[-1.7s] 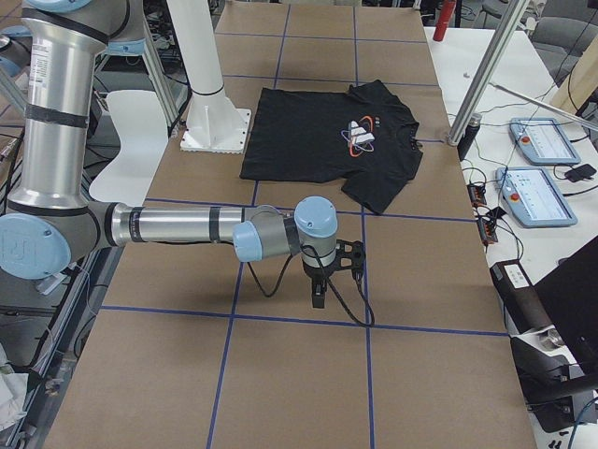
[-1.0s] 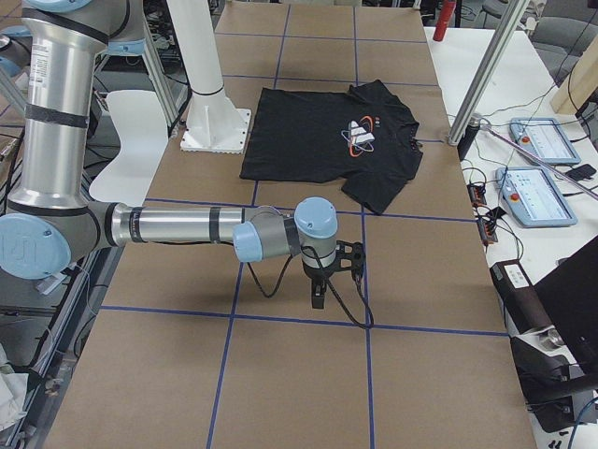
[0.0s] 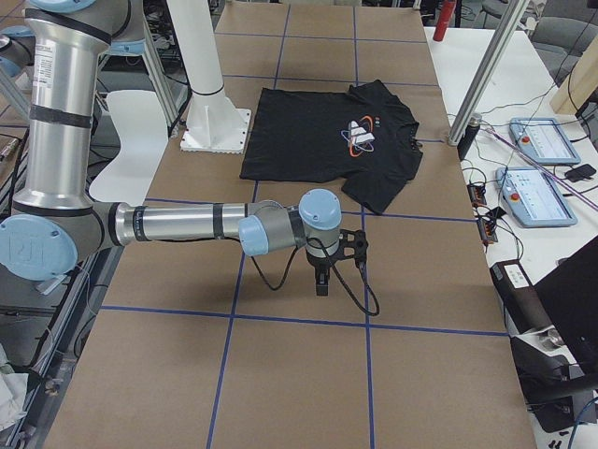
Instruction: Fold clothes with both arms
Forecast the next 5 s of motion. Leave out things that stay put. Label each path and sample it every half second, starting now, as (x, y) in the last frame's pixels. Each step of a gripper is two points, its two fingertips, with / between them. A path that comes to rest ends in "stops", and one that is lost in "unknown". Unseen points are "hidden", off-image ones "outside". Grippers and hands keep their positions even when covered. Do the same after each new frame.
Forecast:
robot's right gripper: (323, 260)/(323, 290) (326, 240)/(325, 267) (356, 208)/(352, 232) (374, 197)/(369, 219) (375, 197)/(370, 217) (374, 198)/(369, 217) (372, 201)/(369, 219) (378, 198)/(375, 214) (381, 201)/(378, 216) (381, 203)/(379, 218) (380, 207)/(379, 217)

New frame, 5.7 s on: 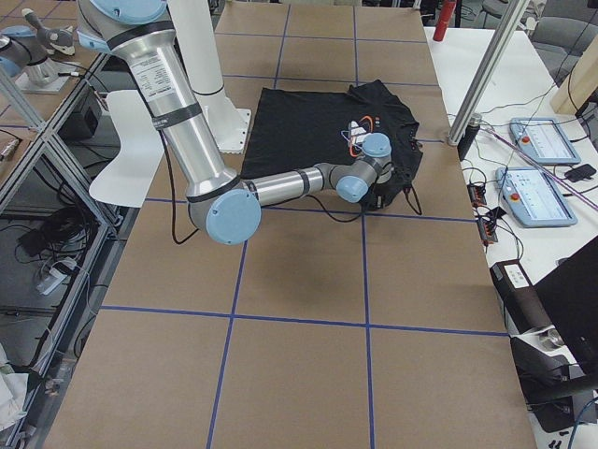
robot's left gripper: outside outside outside outside/(343, 1) (360, 4)/(353, 9) (366, 34)/(363, 38) (376, 60)/(372, 65) (376, 71)/(372, 77) (378, 76)/(374, 81) stops
robot's right gripper: (382, 205)/(382, 205) (382, 171)/(382, 171) (383, 148)/(383, 148) (382, 144)/(382, 145) (383, 135)/(381, 146) (373, 127)/(371, 145) (360, 137)/(357, 156) (358, 141)/(355, 159) stops

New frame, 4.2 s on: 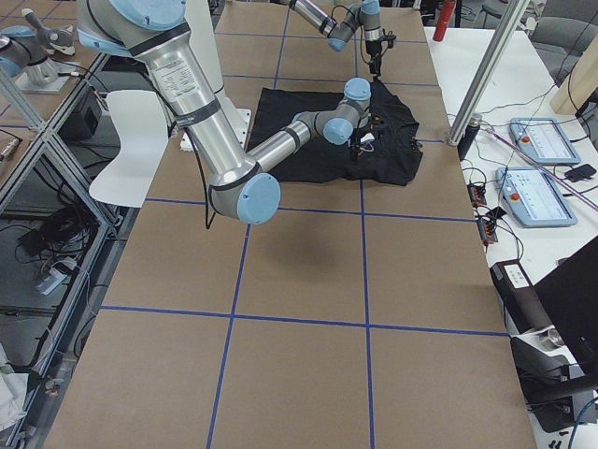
robot's left gripper: (378, 76)/(375, 81) (379, 78)/(376, 82) (379, 79)/(376, 83) (379, 80)/(377, 84) (379, 81)/(378, 83) (380, 79)/(380, 79) (377, 72)/(377, 72) (380, 79)/(380, 79) (386, 91)/(386, 91) (382, 105)/(382, 105) (386, 105)/(386, 105)

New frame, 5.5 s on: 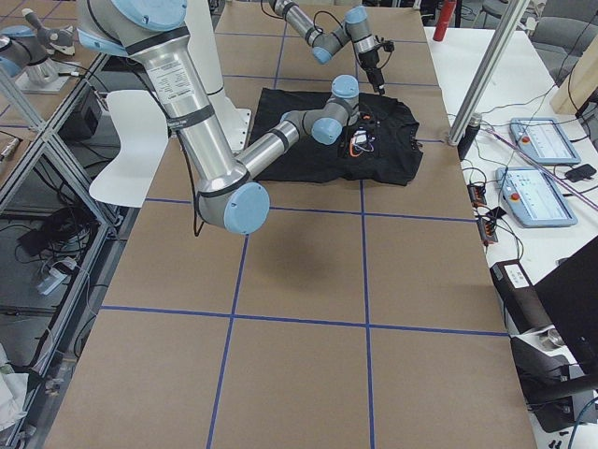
robot's left gripper: (376, 92)/(381, 95) (357, 77)/(360, 77) (352, 74)/(355, 74) (351, 70)/(353, 70) (348, 68)/(350, 67) (348, 68)/(350, 68) (347, 69)/(349, 69) (346, 69)/(348, 69) (330, 65)/(334, 66) (296, 68)/(302, 71) (268, 80)/(276, 84)
robot's right gripper: (349, 139)/(343, 158) (319, 150)/(306, 167) (281, 163)/(265, 176) (258, 165)/(241, 177) (247, 168)/(232, 179) (245, 172)/(233, 181) (244, 173)/(235, 180) (240, 176)/(238, 177) (238, 170)/(238, 170) (238, 165)/(238, 165) (240, 163)/(240, 163)

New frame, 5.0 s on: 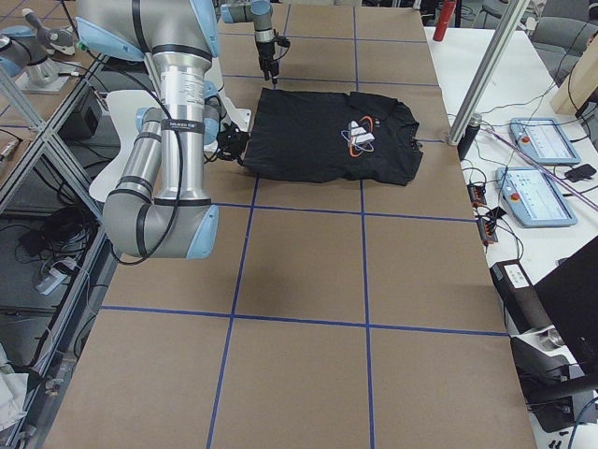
robot's left gripper: (268, 81)/(275, 84) (257, 86)/(263, 90) (257, 87)/(262, 91) (257, 88)/(262, 91) (257, 89)/(262, 92) (259, 90)/(262, 92) (263, 90)/(263, 90) (264, 87)/(264, 87) (261, 76)/(261, 76) (260, 60)/(260, 60) (288, 57)/(288, 57)
robot's right gripper: (240, 163)/(240, 163) (241, 164)/(241, 164) (241, 164)/(241, 164) (241, 165)/(241, 165) (241, 165)/(241, 165) (241, 167)/(241, 167) (240, 168)/(240, 168) (240, 169)/(240, 169) (237, 168)/(237, 168) (235, 161)/(235, 161) (259, 149)/(259, 149)

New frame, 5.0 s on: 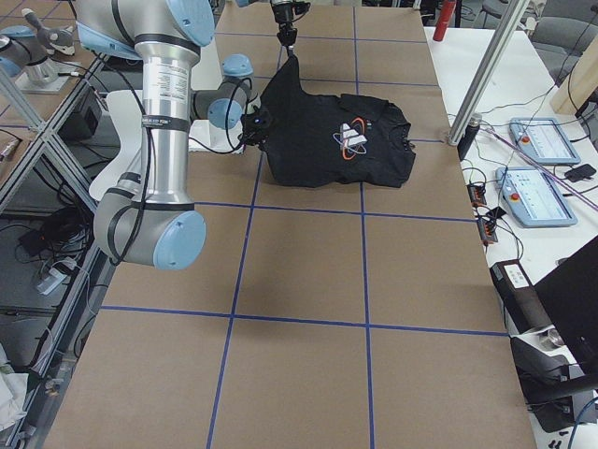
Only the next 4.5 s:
black printed t-shirt: (332, 135) (342, 136) (352, 137) (361, 138) stops
robot's left gripper: (290, 57)/(290, 57) (329, 63)/(329, 63) (350, 62)/(350, 62) (363, 66)/(363, 66) (380, 77)/(380, 77) (390, 80)/(393, 80) (397, 75)/(403, 74) (395, 74)/(402, 73) (391, 68)/(398, 67) (389, 67)/(397, 66)
robot's right gripper: (261, 149)/(261, 149) (308, 145)/(308, 145) (344, 153)/(344, 153) (366, 154)/(366, 154) (378, 165)/(378, 165) (388, 173)/(387, 173) (401, 157)/(389, 166) (370, 151)/(351, 164) (341, 153)/(322, 165) (330, 163)/(312, 174)

